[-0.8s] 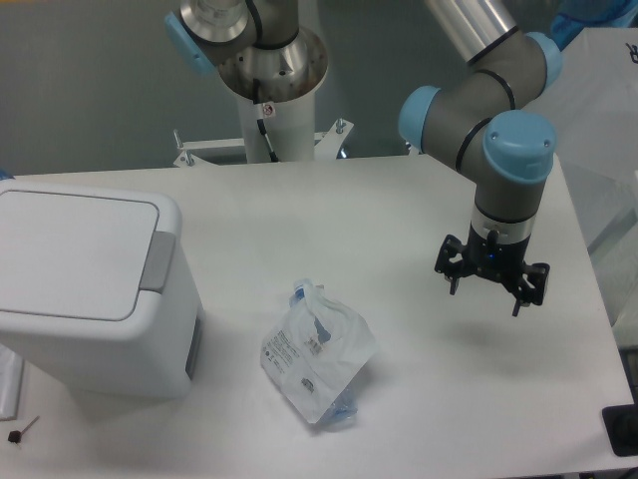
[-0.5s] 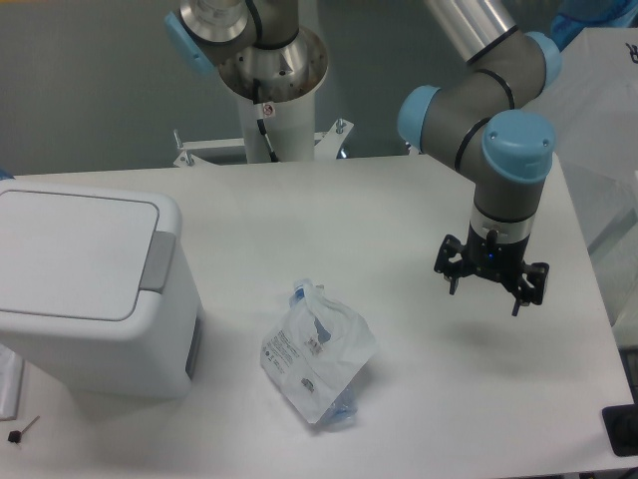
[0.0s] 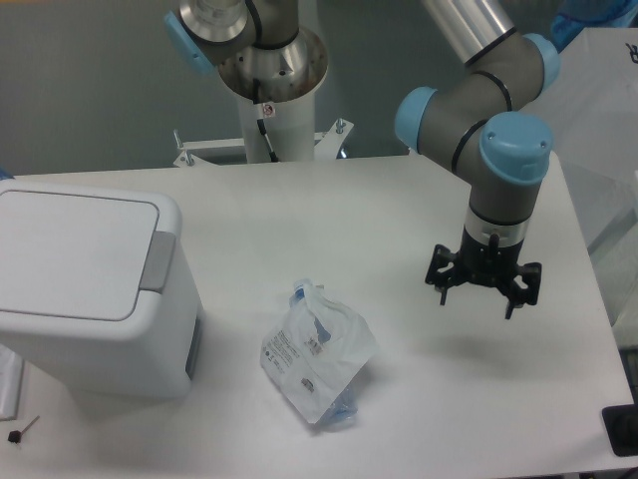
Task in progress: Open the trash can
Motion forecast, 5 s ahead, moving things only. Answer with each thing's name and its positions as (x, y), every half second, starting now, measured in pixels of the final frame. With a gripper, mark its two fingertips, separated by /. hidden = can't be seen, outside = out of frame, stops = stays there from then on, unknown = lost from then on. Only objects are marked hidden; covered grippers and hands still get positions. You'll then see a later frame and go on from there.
white trash can lid: (70, 254) (70, 254) (70, 254) (70, 254) (70, 254) (70, 254) (57, 242) (25, 216) (5, 220) stops
gripper: (509, 309)/(450, 297) (445, 336)/(382, 330) (354, 327)/(283, 310) (307, 304)/(232, 282) (273, 285)/(197, 261) (233, 282)/(160, 255) (237, 293)/(166, 269) (242, 293)/(171, 271) (241, 290)/(169, 268) (281, 292)/(205, 272) (436, 313)/(363, 301)

